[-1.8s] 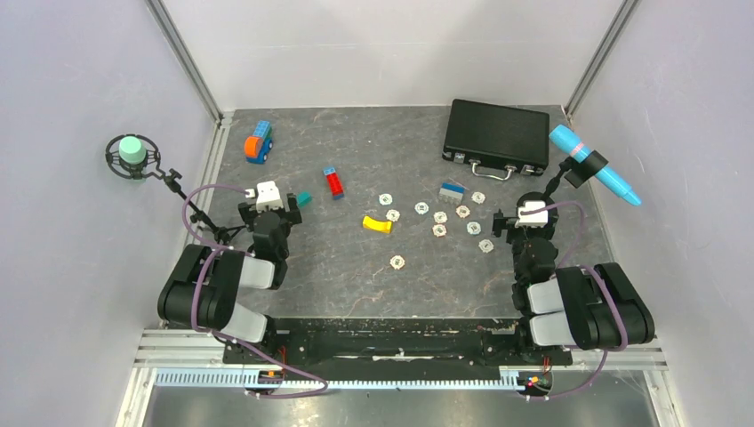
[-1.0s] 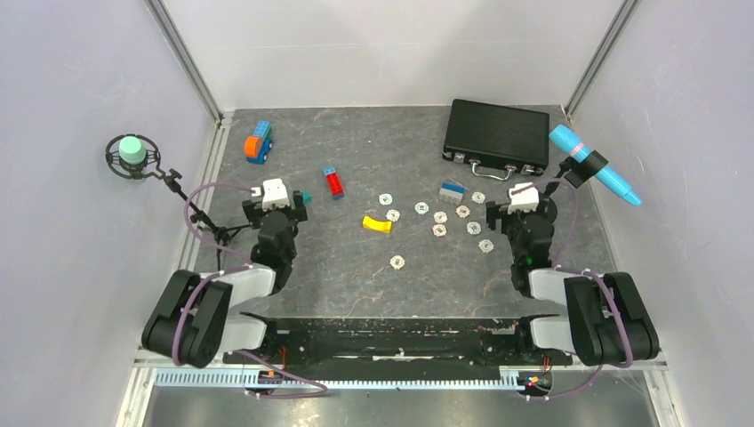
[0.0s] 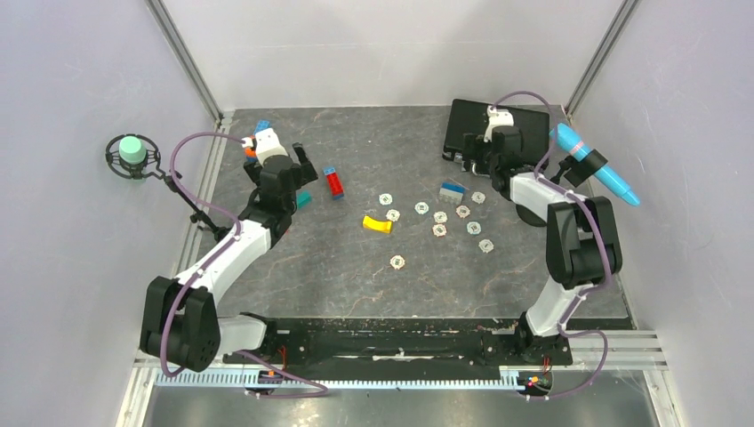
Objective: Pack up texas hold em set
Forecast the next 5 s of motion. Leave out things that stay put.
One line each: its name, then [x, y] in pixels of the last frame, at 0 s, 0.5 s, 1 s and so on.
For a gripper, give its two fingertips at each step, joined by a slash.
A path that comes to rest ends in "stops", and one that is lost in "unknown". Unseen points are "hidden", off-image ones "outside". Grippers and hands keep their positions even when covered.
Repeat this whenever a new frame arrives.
black poker case: [496, 137] [496, 137] [496, 137] [496, 137] [496, 137] [496, 137] [492, 135] [478, 136] [464, 138] [455, 138] [423, 145]
robot's left gripper: [273, 172]/[304, 160] [283, 174]/[313, 163] [289, 174]/[319, 164] [289, 174]/[320, 165] [291, 174]/[321, 165] [291, 174]/[322, 165] [292, 174]/[322, 165] [291, 175]/[322, 166] stops
robot's right gripper: [465, 158]/[496, 157] [449, 164]/[480, 162] [453, 174]/[483, 171] [451, 175]/[480, 171] [450, 170]/[478, 167] [450, 168]/[476, 168] [444, 165]/[466, 163] [434, 161]/[445, 159] [411, 159]/[416, 157] [404, 161]/[406, 159] [383, 178]/[384, 175]

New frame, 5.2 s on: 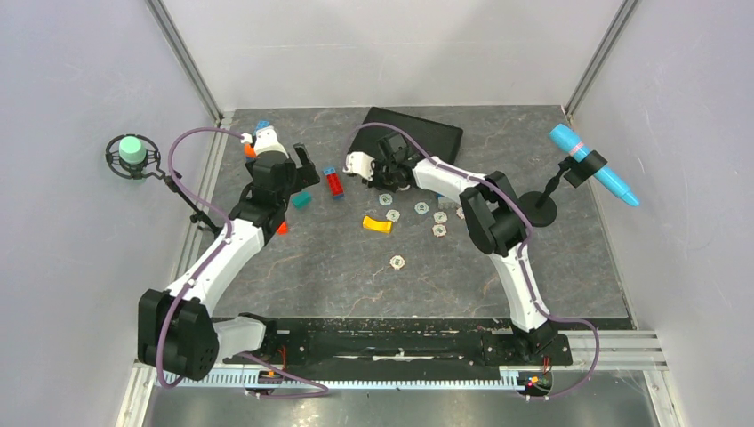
robot's left gripper: [281, 175]/[311, 164] [280, 175]/[311, 165] [281, 175]/[312, 165] [279, 173]/[310, 162] [274, 162]/[303, 147] [288, 138]/[317, 124] [295, 144]/[324, 136] [299, 158]/[327, 152] [310, 162]/[338, 157] [315, 165]/[342, 163] [316, 166]/[343, 164]
robot's right gripper: [378, 189]/[378, 186] [380, 196]/[379, 194] [385, 200]/[384, 197] [382, 217]/[375, 194] [384, 197]/[392, 166] [445, 141]/[473, 137] [452, 149]/[481, 150] [454, 155]/[484, 156] [450, 167]/[479, 168] stops

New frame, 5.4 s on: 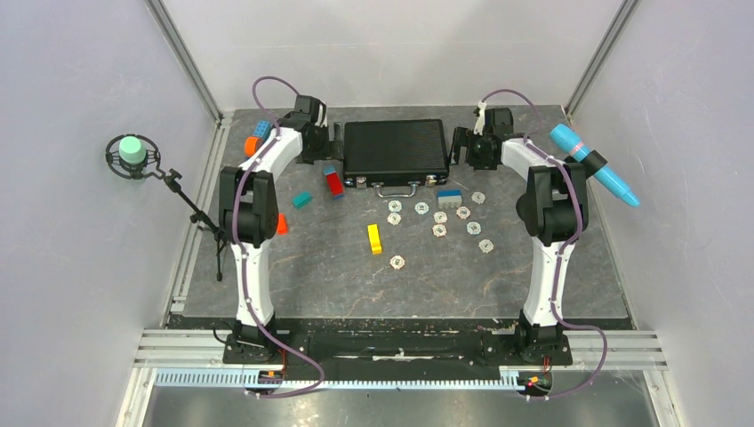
black poker case: [396, 153] [392, 153] [387, 153] [384, 152] [384, 152] [384, 152] [384, 151] [384, 150] [384, 142] [384, 134] [385, 128]
robot's left gripper: [316, 162]/[343, 160] [322, 146]/[350, 143] [303, 136]/[332, 131] [298, 165]/[325, 157] [301, 169]/[326, 158] [305, 175]/[329, 163] [311, 178]/[333, 165] [316, 162]/[336, 146] [328, 138]/[344, 121] [332, 124]/[345, 105] [331, 113]/[341, 92]
robot's right gripper: [446, 163]/[472, 166] [444, 157]/[469, 163] [440, 154]/[464, 161] [438, 149]/[461, 157] [438, 149]/[461, 157] [437, 148]/[461, 157] [436, 144]/[459, 153] [438, 133]/[461, 142] [449, 121]/[475, 130] [450, 134]/[477, 141] [450, 141]/[477, 148]

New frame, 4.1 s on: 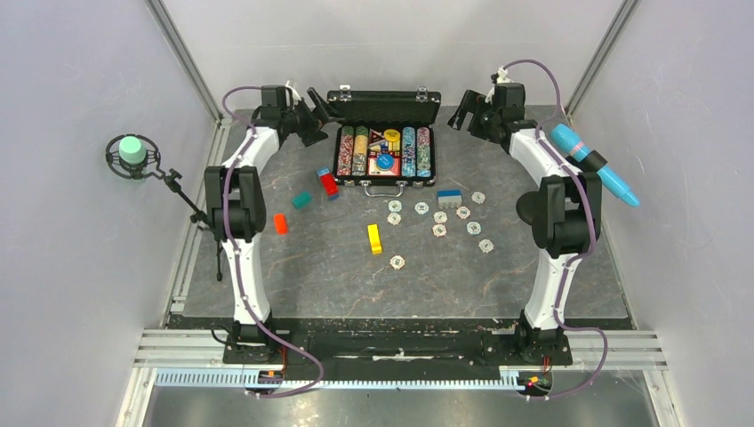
robot's left gripper: [329, 135]/[345, 118] [333, 121]/[345, 102] [330, 112]/[339, 91] [327, 127]/[337, 106] [313, 116]/[326, 95] [309, 159]/[332, 142] [290, 180]/[319, 169] [271, 190]/[300, 177] [270, 189]/[298, 175] [273, 183]/[301, 169] [281, 187]/[308, 173]
robot's right gripper: [450, 123]/[476, 131] [450, 135]/[477, 143] [450, 142]/[477, 149] [451, 146]/[479, 152] [445, 143]/[473, 146] [401, 171]/[428, 165] [401, 178]/[431, 170] [418, 178]/[449, 169] [418, 188]/[447, 181] [406, 195]/[432, 187] [384, 203]/[409, 195]

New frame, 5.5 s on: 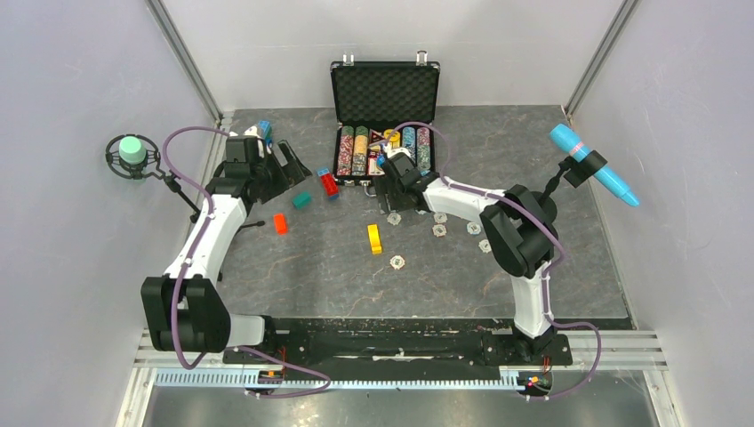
white and blue poker chip: [395, 205] hidden hidden hidden hidden hidden hidden hidden [422, 209] stops
robot's right gripper: [385, 206]/[410, 201] [383, 207]/[408, 200] [384, 207]/[405, 201] [385, 207]/[404, 203] [389, 207]/[402, 204] [392, 207]/[403, 204] [401, 197]/[413, 195] [419, 205]/[431, 203] [417, 204]/[430, 202] [414, 204]/[432, 202] [427, 199]/[450, 196]

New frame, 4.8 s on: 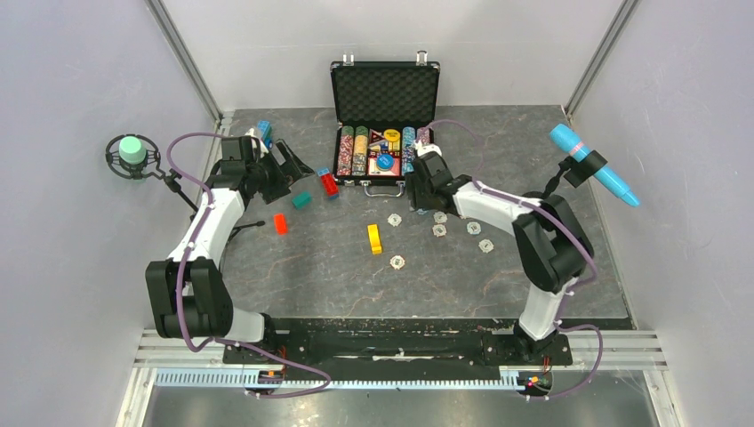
white and blue poker chip: [474, 228] [474, 228] [474, 228] [474, 228] hidden hidden hidden [422, 206] stops
robot's right gripper: [415, 202]/[435, 199] [463, 217]/[489, 217] [466, 228]/[486, 228] [469, 226]/[482, 226] [466, 211]/[479, 211] [439, 194]/[451, 191] [423, 195]/[435, 192] [418, 197]/[429, 194] [416, 202]/[428, 199] stops

